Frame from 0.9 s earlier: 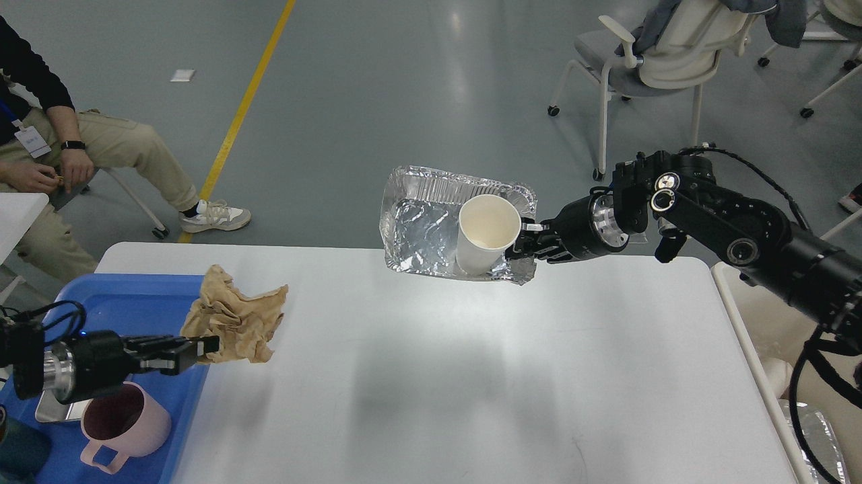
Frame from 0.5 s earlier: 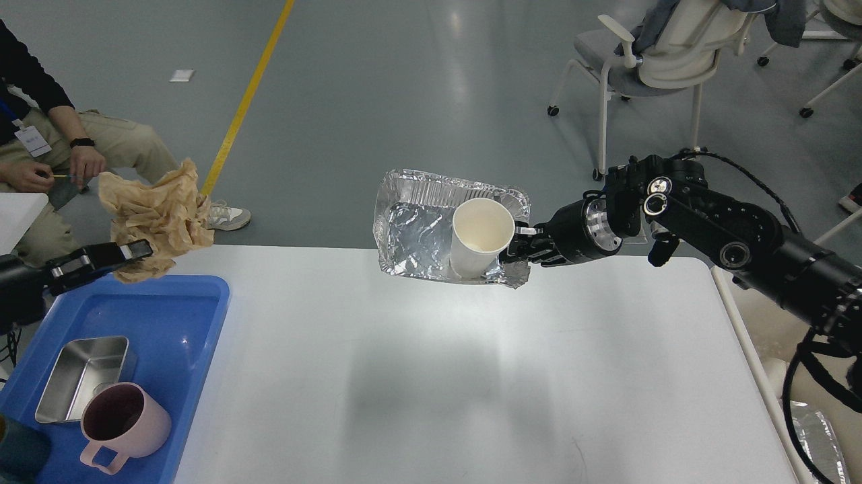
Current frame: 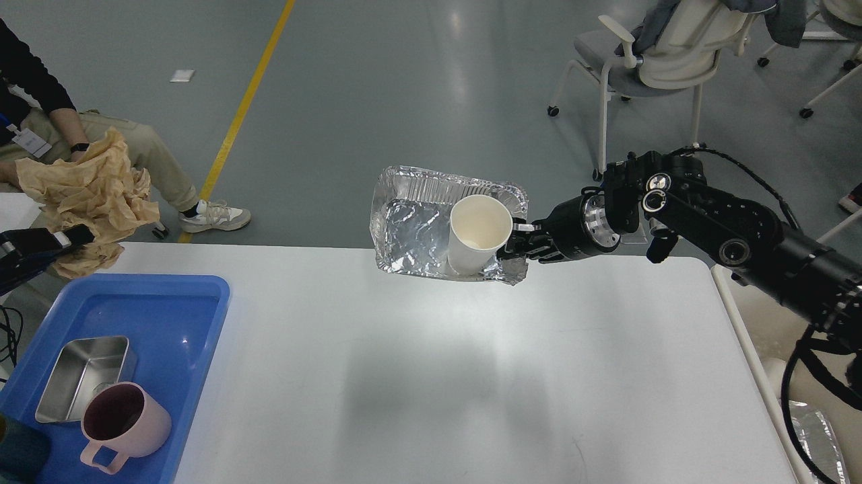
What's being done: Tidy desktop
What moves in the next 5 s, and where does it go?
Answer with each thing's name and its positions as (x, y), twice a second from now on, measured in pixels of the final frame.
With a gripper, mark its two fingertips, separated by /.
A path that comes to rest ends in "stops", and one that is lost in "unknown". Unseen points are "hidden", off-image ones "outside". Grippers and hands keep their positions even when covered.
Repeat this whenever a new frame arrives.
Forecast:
crumpled brown paper: (89, 200) (135, 179) (253, 123) (374, 133) (420, 158) (434, 163) (447, 164) (455, 165) (488, 164) (521, 170) (582, 163)
aluminium foil tray: (448, 225) (445, 223) (443, 222) (444, 223) (443, 222) (444, 222) (456, 220) (476, 220) (506, 221) (536, 226) (588, 221)
white paper cup: (478, 234) (475, 233) (473, 231) (475, 229) (474, 229) (477, 225) (489, 225) (507, 223) (536, 224) (566, 233) (616, 230)
robot's left gripper: (89, 228)/(87, 230) (130, 205)/(128, 205) (224, 151)/(221, 149) (353, 141)/(350, 137) (400, 168)/(396, 162) (428, 177)/(395, 135) (447, 156)/(409, 118) (365, 81)/(320, 84) (212, 70)/(200, 112) (121, 117)/(149, 166) (124, 140)/(184, 176)
robot's right gripper: (496, 251)/(496, 251) (492, 250)/(492, 250) (492, 249)/(492, 249) (493, 247)/(493, 247) (492, 242)/(492, 242) (493, 241)/(493, 241) (502, 241)/(502, 241) (525, 241)/(525, 241) (548, 242)/(548, 242) (580, 254)/(580, 254) (624, 255)/(624, 255)

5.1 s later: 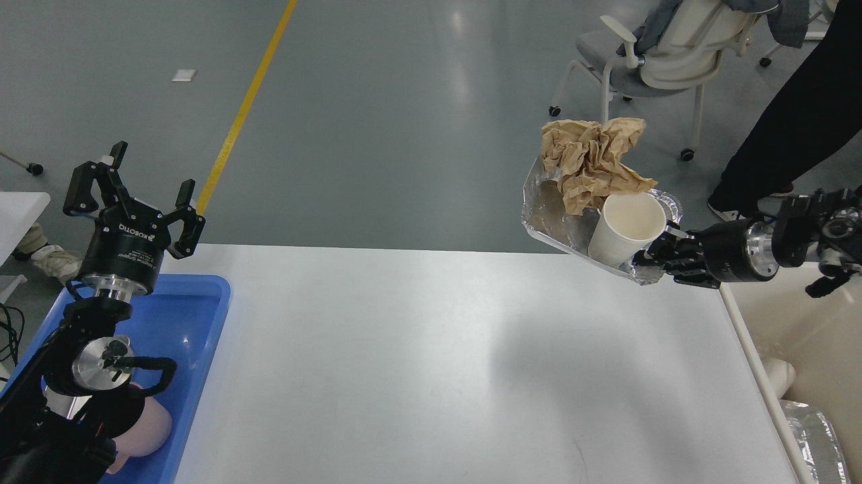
crumpled brown paper: (594, 161) (662, 173) (718, 174) (779, 179) (829, 195) (859, 223) (838, 357) (818, 424) (815, 432) hidden hidden
aluminium foil tray: (598, 219) (657, 231) (706, 231) (758, 239) (800, 251) (838, 262) (812, 380) (798, 407) (796, 410) hidden (796, 410)
white paper cup: (626, 229) (682, 242) (731, 244) (781, 250) (826, 265) hidden (816, 411) hidden hidden hidden hidden
robot's left gripper: (129, 143)/(190, 178) (143, 161)/(202, 194) (143, 175)/(202, 207) (140, 179)/(199, 211) (138, 190)/(197, 220) (134, 197)/(194, 226) (138, 204)/(198, 232) (132, 204)/(193, 232) (128, 205)/(191, 232) (130, 215)/(192, 242) (139, 227)/(200, 253)
robot's right gripper: (633, 257)/(633, 257) (685, 279)/(685, 279) (728, 282)/(728, 282) (774, 297)/(774, 297) (817, 315)/(817, 315) outside outside (856, 368)/outside (723, 195)/(706, 246) (716, 158)/(660, 192) (715, 254)/(656, 278)

